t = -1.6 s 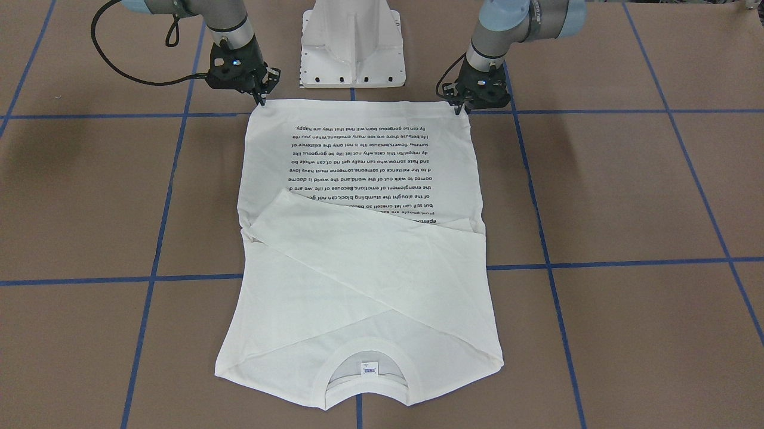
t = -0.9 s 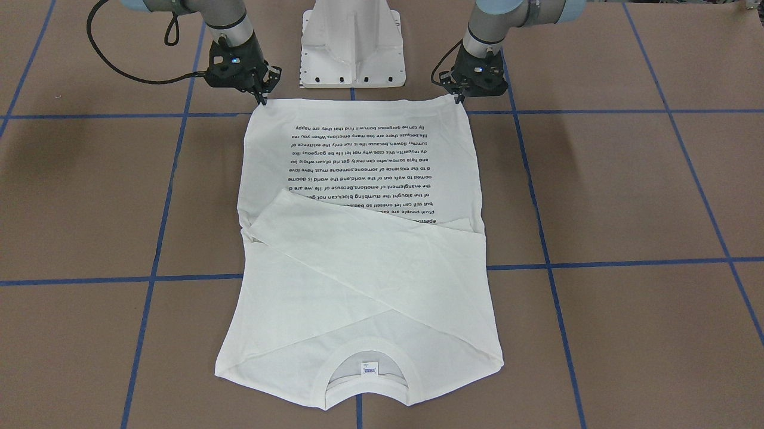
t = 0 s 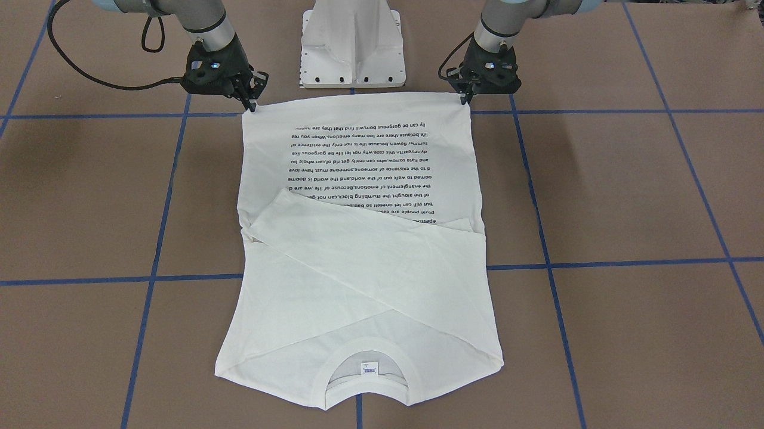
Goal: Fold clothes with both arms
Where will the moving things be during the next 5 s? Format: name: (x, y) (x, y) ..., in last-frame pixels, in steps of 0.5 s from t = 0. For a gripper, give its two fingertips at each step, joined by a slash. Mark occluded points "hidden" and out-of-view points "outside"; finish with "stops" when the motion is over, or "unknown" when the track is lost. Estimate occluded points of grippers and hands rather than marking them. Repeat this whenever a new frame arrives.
white T-shirt: (361, 251) (361, 251) (361, 251) (361, 250) (362, 230) (364, 207) (366, 185) (365, 196) (367, 212) (369, 229) (371, 246)
robot's left gripper: (464, 103)/(463, 103) (474, 109)/(473, 109) (472, 97)/(471, 97) (477, 84)/(476, 84) (470, 57)/(469, 57) (470, 26)/(469, 26) (468, 14)/(467, 14) (468, 46)/(467, 46) (479, 89)/(478, 90) (489, 132)/(488, 132) (498, 174)/(497, 175)
robot's right gripper: (253, 110)/(251, 110) (246, 111)/(245, 111) (247, 104)/(245, 104) (247, 86)/(246, 86) (250, 54)/(249, 54) (246, 26)/(244, 27) (242, 22)/(241, 22) (242, 51)/(240, 51) (247, 89)/(245, 89) (245, 139)/(243, 139) (249, 180)/(248, 180)

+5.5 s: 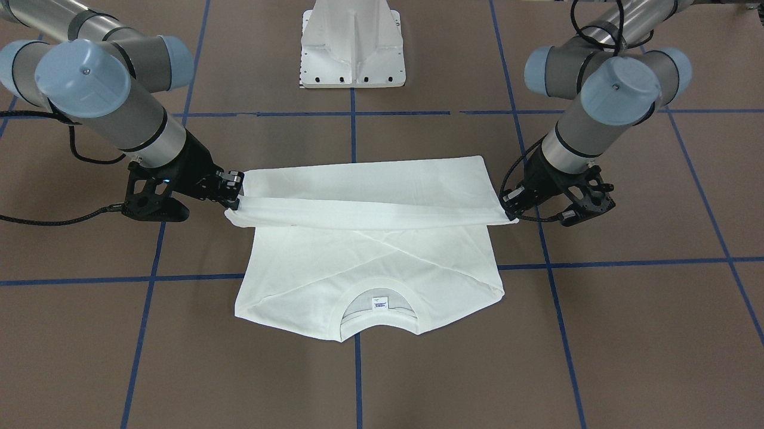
robot's left gripper: (511, 216)/(510, 216) (505, 230)/(505, 230) (508, 254)/(507, 254) (507, 275)/(506, 275) (510, 283)/(509, 283) (513, 293)/(512, 293) (511, 294)/(510, 294) (521, 291)/(501, 300) (535, 278)/(497, 293) (537, 264)/(499, 277) (535, 260)/(496, 273)
robot's right gripper: (236, 205)/(235, 205) (234, 224)/(233, 224) (228, 243)/(226, 242) (232, 266)/(231, 265) (240, 282)/(239, 282) (239, 289)/(238, 288) (242, 290)/(240, 290) (253, 293)/(228, 290) (259, 261)/(215, 257) (273, 200)/(233, 198) (283, 188)/(246, 186)

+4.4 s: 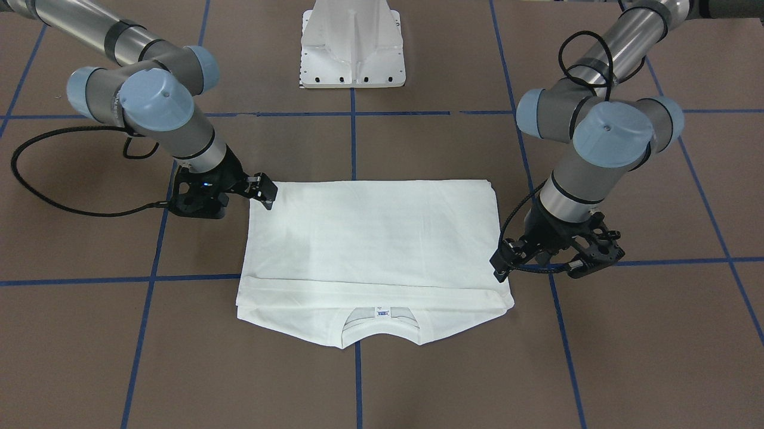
white T-shirt: (374, 260) (374, 260) (374, 260) (361, 255) (333, 243) (299, 208) (287, 180) (279, 153) stops
robot's left gripper: (537, 265)/(499, 279) (535, 261)/(496, 274) (534, 260)/(495, 273) (534, 261)/(495, 273) (531, 261)/(492, 274) (532, 262)/(492, 275) (534, 262)/(494, 274) (531, 261)/(491, 273) (500, 233)/(459, 240) (424, 157)/(388, 166) (402, 125)/(370, 135)
robot's right gripper: (268, 208)/(228, 205) (283, 189)/(244, 187) (278, 188)/(254, 187) (257, 191)/(256, 191) (221, 174)/(220, 174) (211, 117)/(211, 117) (233, 58)/(232, 58) (247, 40)/(235, 41) (270, 64)/(234, 70) (263, 87)/(224, 95) (256, 94)/(216, 102)

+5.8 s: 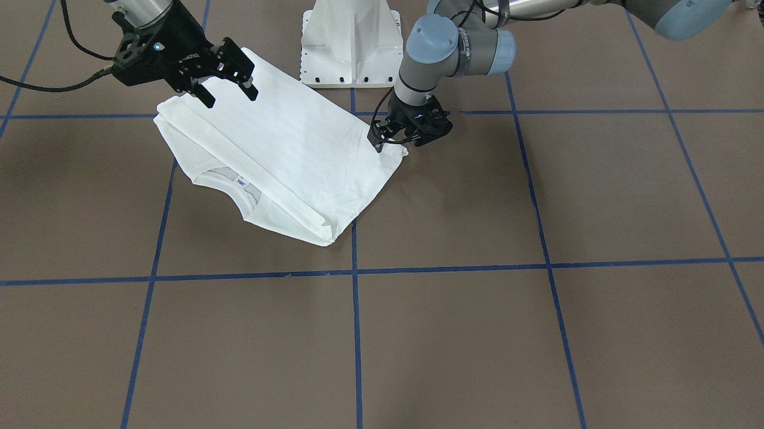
white T-shirt: (278, 150) (279, 151) (281, 153) (304, 180) (326, 214) (347, 254) (353, 263) (356, 268) stops
robot's left gripper: (406, 138)/(377, 150) (402, 143)/(382, 152) (394, 157)/(392, 157) (417, 190)/(415, 190) (429, 247)/(427, 248) (437, 329)/(435, 329) (446, 352)/(435, 355) (498, 357)/(456, 370) (531, 296)/(488, 302) (508, 207)/(465, 205) (500, 189)/(459, 188)
robot's right gripper: (255, 99)/(215, 106) (254, 99)/(215, 106) (253, 100)/(213, 107) (253, 102)/(214, 108) (253, 109)/(213, 115) (252, 113)/(213, 118) (251, 123)/(212, 126) (264, 142)/(222, 145) (296, 155)/(252, 159) (330, 164)/(288, 171) (338, 163)/(301, 171)

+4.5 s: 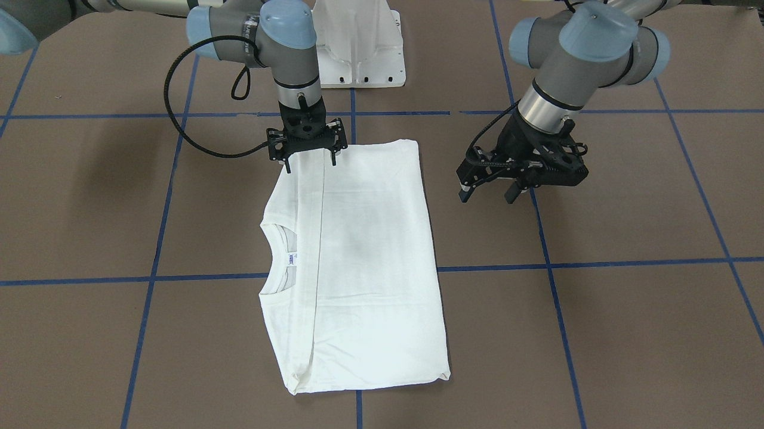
robot's left gripper: (506, 203)/(464, 201) (500, 189)/(459, 188) (498, 189)/(456, 188) (494, 189)/(453, 188) (489, 188)/(449, 188) (481, 184)/(441, 184) (474, 181)/(434, 181) (472, 181)/(432, 180) (473, 188)/(434, 187) stops
robot's right gripper: (331, 164)/(290, 171) (338, 162)/(300, 171) (330, 158)/(293, 165) (327, 155)/(290, 161) (322, 154)/(285, 160) (310, 156)/(272, 162) (286, 158)/(248, 164) (267, 153)/(226, 160) (300, 154)/(261, 164) (316, 145)/(278, 157) (319, 149)/(283, 160)

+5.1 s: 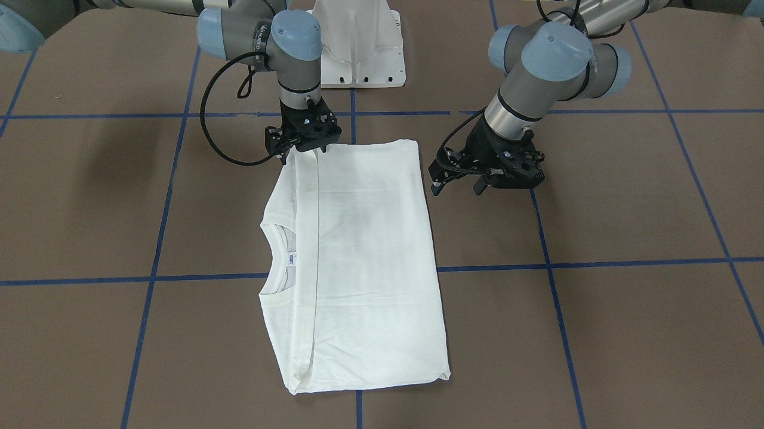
robot's right gripper: (320, 151)/(284, 162) (319, 156)/(284, 168) (310, 159)/(273, 170) (282, 161)/(244, 171) (260, 158)/(219, 167) (306, 166)/(266, 178) (325, 166)/(288, 177) (317, 167)/(280, 177) (315, 167)/(278, 177) (305, 176)/(267, 185) (288, 180)/(248, 188)

